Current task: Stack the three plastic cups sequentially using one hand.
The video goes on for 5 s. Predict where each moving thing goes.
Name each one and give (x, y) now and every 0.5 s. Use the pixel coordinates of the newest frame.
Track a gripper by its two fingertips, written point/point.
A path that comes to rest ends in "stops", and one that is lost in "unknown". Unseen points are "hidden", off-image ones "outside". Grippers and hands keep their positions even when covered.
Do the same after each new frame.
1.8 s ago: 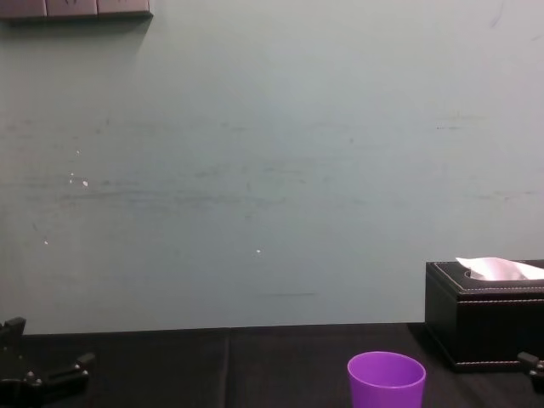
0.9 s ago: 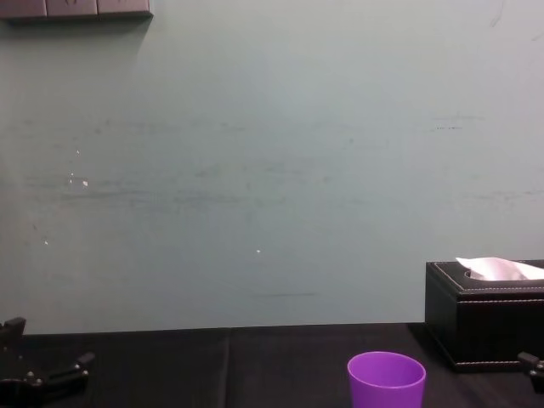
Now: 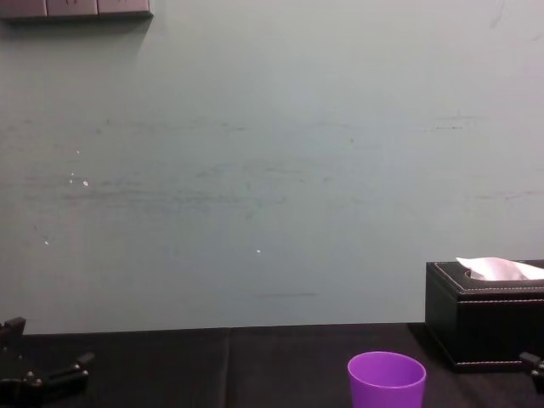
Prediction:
right gripper: (524, 359)/(542, 327) (539, 347)/(542, 319) outside outside outside outside outside outside outside outside outside

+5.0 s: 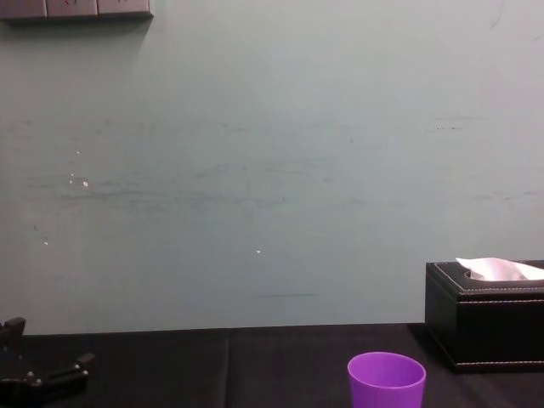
blue plastic cup: hidden hidden (513, 406) (538, 386) (542, 329) (503, 288) (448, 289) (413, 303) (399, 313) (394, 321) (394, 329)
right gripper: outside outside outside outside (538, 313)/(542, 289) (486, 279)/(507, 260) (425, 281)/(454, 262) (390, 298)/(420, 277) (376, 307)/(407, 287) (372, 315)/(403, 295) (372, 323)/(404, 302)

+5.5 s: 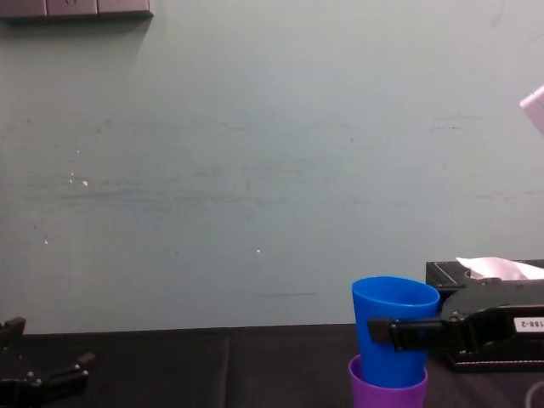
blue plastic cup: (394, 336) (394, 340) (387, 393) stops
right gripper: (372, 331)/(405, 309) (372, 335)/(405, 314) (368, 338)/(412, 301) (374, 338)/(417, 299) (429, 362)/(464, 315) (485, 396)/(520, 349) outside outside outside outside outside

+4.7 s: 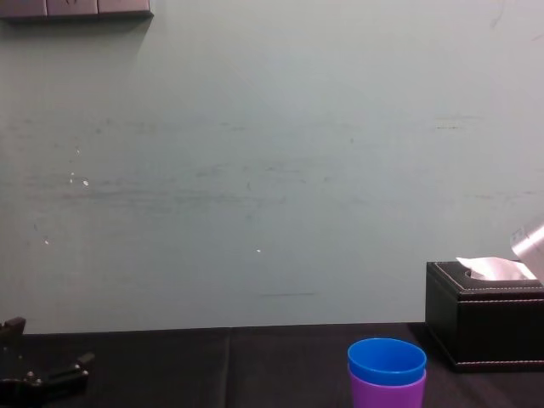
yellow-green plastic cup: hidden hidden hidden hidden hidden (412, 396) (415, 325) (414, 298) (402, 295) (397, 308) (393, 321)
right gripper: outside outside outside outside outside (384, 406)/(418, 379) (388, 331)/(420, 304) (388, 299)/(419, 278) (377, 296)/(408, 276) (373, 309)/(404, 289) (369, 323)/(400, 302)

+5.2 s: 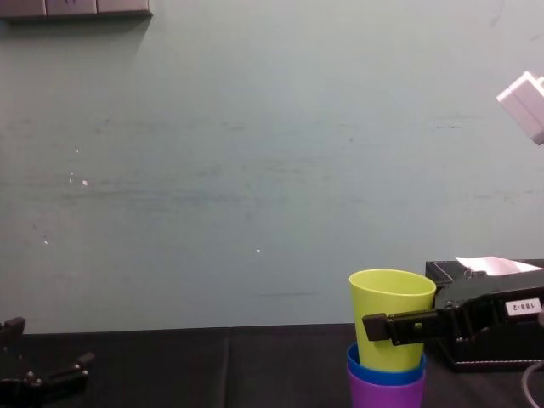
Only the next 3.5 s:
yellow-green plastic cup: (391, 326) (393, 329) (390, 350) (386, 382) stops
right gripper: (367, 328)/(399, 307) (368, 331)/(400, 308) (367, 332)/(401, 304) (372, 324)/(409, 292) (418, 316)/(457, 283) (495, 336)/(534, 301) (518, 382)/(542, 340) (518, 383)/(542, 342)

